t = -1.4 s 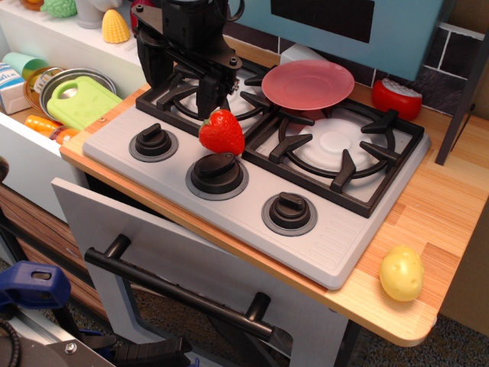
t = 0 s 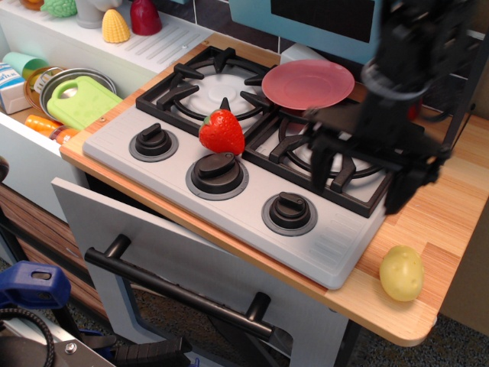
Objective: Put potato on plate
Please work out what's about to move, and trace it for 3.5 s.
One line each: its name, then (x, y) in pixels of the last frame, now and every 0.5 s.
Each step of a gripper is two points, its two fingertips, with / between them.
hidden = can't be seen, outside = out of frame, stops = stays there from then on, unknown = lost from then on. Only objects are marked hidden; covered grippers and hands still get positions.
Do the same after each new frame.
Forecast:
yellow potato: (401, 273) (401, 273) (401, 273) (401, 273) (401, 273) (405, 275) (400, 255) (360, 192)
black robot gripper: (319, 190)/(390, 213) (321, 227)/(392, 250) (342, 229)/(413, 252) (357, 239)/(427, 263) (363, 258)/(429, 284) (368, 276)/(431, 302) (366, 252)/(423, 274) (331, 189)/(384, 208)

